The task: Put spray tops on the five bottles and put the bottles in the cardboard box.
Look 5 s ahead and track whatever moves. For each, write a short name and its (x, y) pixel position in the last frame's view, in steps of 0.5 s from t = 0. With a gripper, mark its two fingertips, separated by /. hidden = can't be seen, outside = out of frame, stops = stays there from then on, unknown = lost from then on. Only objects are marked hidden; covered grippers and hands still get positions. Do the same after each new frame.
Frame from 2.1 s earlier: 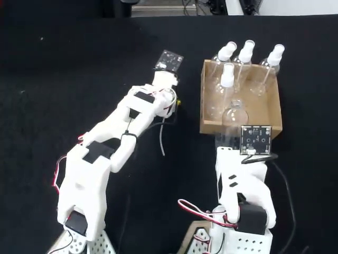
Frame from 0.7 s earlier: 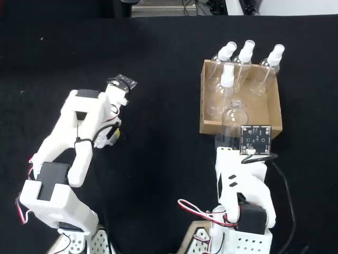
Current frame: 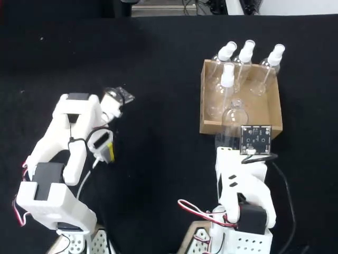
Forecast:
white spray top with tube: (97, 162) (96, 158) (110, 91) (127, 35) (154, 26) (162, 33) (172, 37) (173, 39) (172, 41) (180, 50) (187, 61)
clear plastic bottle: (233, 125) (233, 125) (205, 116) (182, 109) (181, 110) stops
left gripper: (99, 152)/(111, 160) (97, 149)/(107, 157) (105, 80)/(124, 86) (119, 21)/(145, 26) (146, 6)/(175, 13) (154, 17)/(182, 24) (165, 21)/(191, 29) (167, 23)/(192, 32) (166, 25)/(192, 35) (176, 35)/(199, 45) (184, 47)/(206, 58)
right gripper: (218, 132)/(247, 131) (218, 132)/(247, 131) (189, 121)/(218, 115) (166, 112)/(196, 102) (165, 113)/(194, 103) stops

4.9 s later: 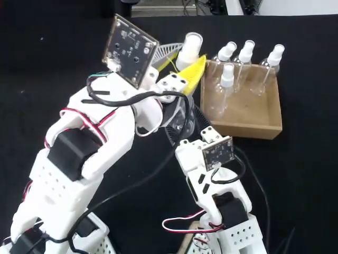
white spray top with tube: (187, 58) (187, 81) (181, 90) (192, 88) (239, 83) (317, 91) (333, 93) hidden hidden hidden hidden
clear plastic bottle: (181, 112) (181, 112) (180, 112) (193, 113) (236, 115) (308, 120) (323, 120) hidden hidden hidden (335, 152)
left gripper: (184, 44)/(205, 55) (182, 59)/(207, 73) (167, 49)/(197, 64) (130, 57)/(160, 66) (90, 87)/(117, 90) (106, 119)/(126, 123) (117, 131)/(134, 135) stops
right gripper: (164, 114)/(194, 105) (164, 114)/(194, 105) (164, 114)/(194, 105) (177, 112)/(206, 104) (221, 108)/(250, 109) (293, 110)/(324, 124) (317, 111)/(337, 132) (337, 121)/(337, 146) (337, 127)/(337, 153) (336, 131)/(337, 157) (335, 136)/(337, 161)

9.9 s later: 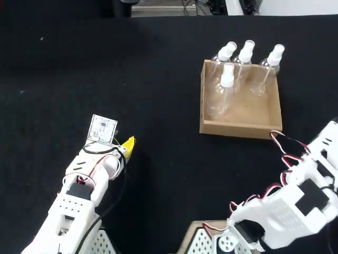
white spray top with tube: hidden hidden (333, 84) (299, 82) (265, 81) (262, 84) (262, 84) (264, 84) (266, 85) (269, 86) (274, 88)
clear plastic bottle: hidden hidden (315, 96) (285, 99) (255, 102) (253, 104) (253, 104) (255, 104) (257, 105) (259, 105) (262, 105)
right gripper: outside outside (309, 82)/(327, 101) (279, 84)/(299, 98) (248, 87)/(271, 95) (246, 89)/(269, 97) (246, 89)/(270, 97) (248, 89)/(272, 98) (250, 90)/(273, 99) (252, 90)/(275, 100) (255, 91)/(279, 101)

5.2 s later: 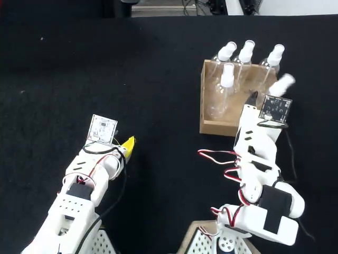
left gripper: (117, 132)/(134, 136) (117, 132)/(134, 136) (117, 132)/(134, 136) (117, 132)/(131, 135) (116, 137)/(121, 139) (116, 144)/(120, 146) (115, 148)/(120, 150) (113, 161)/(118, 162) (108, 172)/(113, 174) stops
right gripper: (256, 92)/(280, 102) (250, 96)/(293, 109) (251, 100)/(291, 112) (251, 112)/(273, 117) (249, 132)/(256, 133) (254, 144)/(259, 145) (254, 147)/(259, 148) (254, 147)/(259, 148) (254, 147)/(259, 148) (245, 147)/(250, 148) (232, 147)/(237, 147)

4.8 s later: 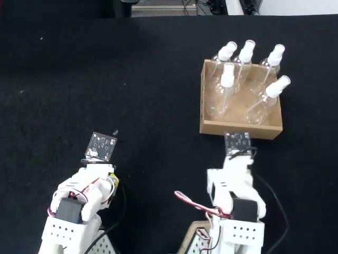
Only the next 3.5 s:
left gripper: (108, 172)/(113, 174) (104, 171)/(109, 172) (100, 170)/(105, 171) (97, 169)/(102, 170) stops

